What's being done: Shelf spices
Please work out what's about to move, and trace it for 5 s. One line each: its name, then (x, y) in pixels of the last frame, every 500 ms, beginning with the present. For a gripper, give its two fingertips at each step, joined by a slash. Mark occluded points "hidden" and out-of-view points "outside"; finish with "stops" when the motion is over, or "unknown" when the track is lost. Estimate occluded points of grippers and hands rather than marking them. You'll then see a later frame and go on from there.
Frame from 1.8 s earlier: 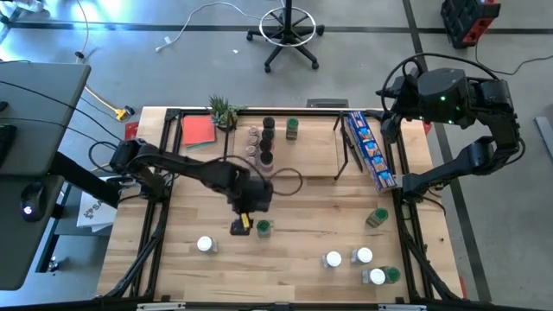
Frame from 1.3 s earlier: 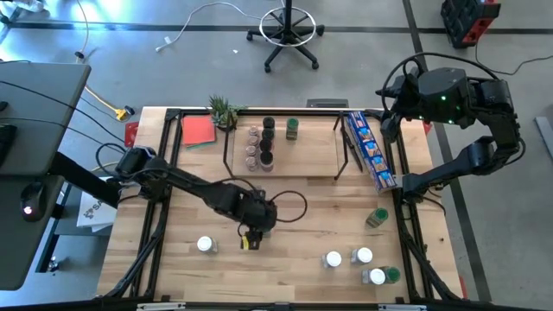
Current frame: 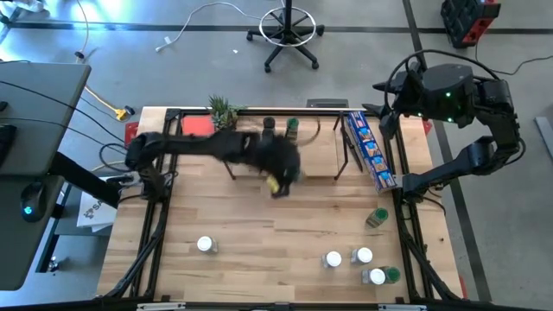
green-lidded spice jar: (295, 174) hidden hidden hidden hidden hidden (292, 140) stops
robot's left gripper: (296, 168)/(297, 180) (295, 137)/(296, 148) (295, 135)/(294, 149) (295, 131)/(292, 145) (294, 126)/(292, 140) (291, 126)/(293, 141) (289, 129)/(296, 143) (292, 141)/(298, 156) (289, 146)/(296, 161) (279, 151)/(284, 166) (275, 146)/(281, 161)
robot's right gripper: (363, 106)/(372, 88) (362, 105)/(372, 88) (362, 105)/(372, 88) (362, 105)/(372, 88) (362, 105)/(372, 88) (369, 135)/(371, 118) (380, 201)/(384, 187) (380, 212)/(390, 201) (376, 219)/(386, 208) (380, 221)/(388, 208) (385, 223)/(390, 213)

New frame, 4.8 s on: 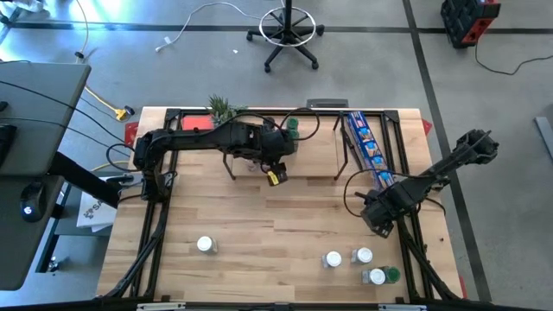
green-lidded spice jar: hidden hidden (332, 222) (323, 221) (323, 222) (318, 213) (304, 189) (283, 144) (294, 149) stops
robot's left gripper: (278, 151)/(283, 165) (261, 124)/(268, 140) (225, 88)/(234, 105) (212, 96)/(220, 113) (211, 101)/(219, 118) (214, 101)/(221, 118) (232, 107)/(234, 126) (233, 100)/(236, 119) (225, 95)/(229, 113) stops
robot's right gripper: (384, 224)/(391, 211) (379, 222)/(382, 216) (337, 184)/(338, 183) (313, 216)/(313, 207) (319, 227)/(321, 212) (316, 225)/(318, 216) (290, 189)/(290, 182) (270, 133)/(274, 128) (292, 145)/(301, 144) (285, 143)/(294, 141) (284, 145)/(296, 143)

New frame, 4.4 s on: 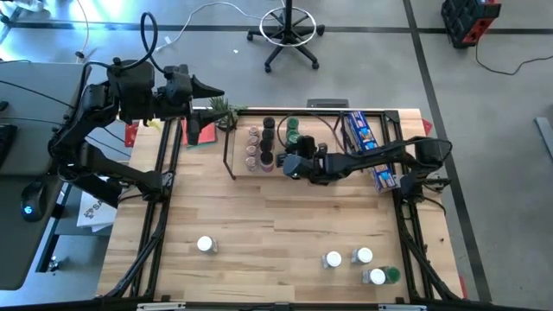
robot's right gripper: (286, 143)/(296, 141) (284, 145)/(296, 142) (281, 143)/(293, 139) (287, 142)/(299, 137) (289, 165)/(294, 162) (287, 157)/(287, 157) (286, 159)/(287, 159) (300, 172)/(301, 171) (368, 270)/(366, 257) (403, 289)/(404, 272) (400, 278)/(402, 261)

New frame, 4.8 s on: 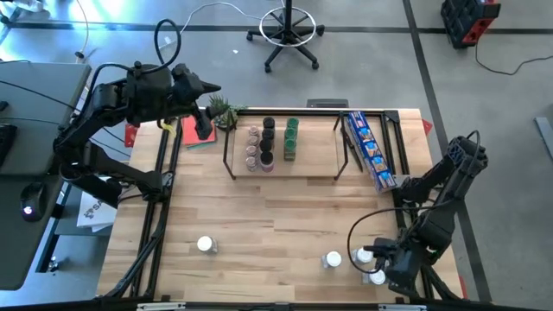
green-lidded spice jar: hidden hidden hidden hidden hidden (381, 241) (357, 213) (330, 192) (303, 170) hidden hidden
robot's left gripper: (221, 89)/(229, 106) (223, 91)/(231, 107) (222, 90)/(230, 105) (220, 88)/(229, 102) (219, 87)/(229, 101) (217, 83)/(227, 96) (214, 82)/(224, 95) (206, 83)/(216, 97) (203, 82)/(213, 98) stops
robot's right gripper: (397, 281)/(400, 265) (403, 284)/(403, 263) (395, 286)/(395, 265) (389, 283)/(389, 264) (394, 277)/(394, 265) (389, 244)/(393, 236) (361, 213)/(365, 205) (333, 180)/(337, 172) (302, 164)/(305, 155) (296, 171)/(296, 161) (292, 166)/(292, 154)

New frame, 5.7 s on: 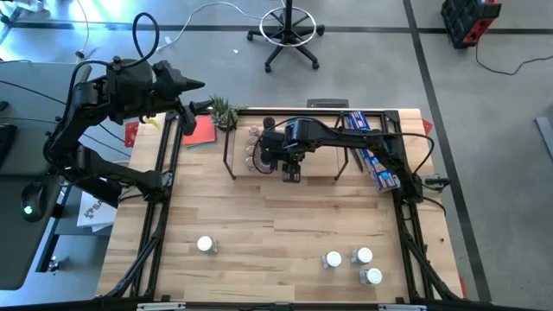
robot's right gripper: (289, 167)/(290, 154) (287, 166)/(288, 152) (297, 164)/(300, 150) (275, 171)/(276, 162) (281, 153)/(281, 153) (283, 160)/(283, 160) (289, 159)/(289, 159) (292, 156)/(292, 156) (285, 158)/(285, 158) (280, 163)/(280, 163) (285, 162)/(285, 162)

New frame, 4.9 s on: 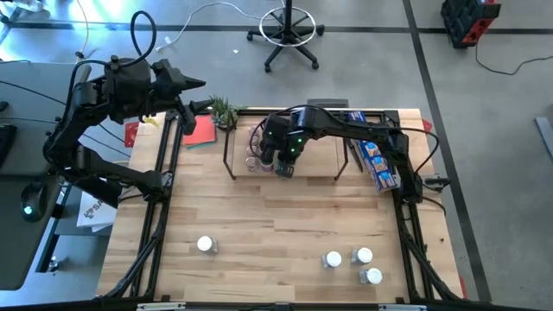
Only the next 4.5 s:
green-lidded spice jar: (283, 165) (288, 162) (292, 159) (296, 159) stops
robot's right gripper: (283, 163)/(283, 163) (291, 158)/(291, 158) (296, 152)/(296, 152) (297, 150)/(297, 150) (304, 141)/(304, 141) (302, 139)/(310, 134) (295, 144)/(303, 140) (293, 143)/(302, 140) (295, 144)/(304, 140) (291, 141)/(300, 138)

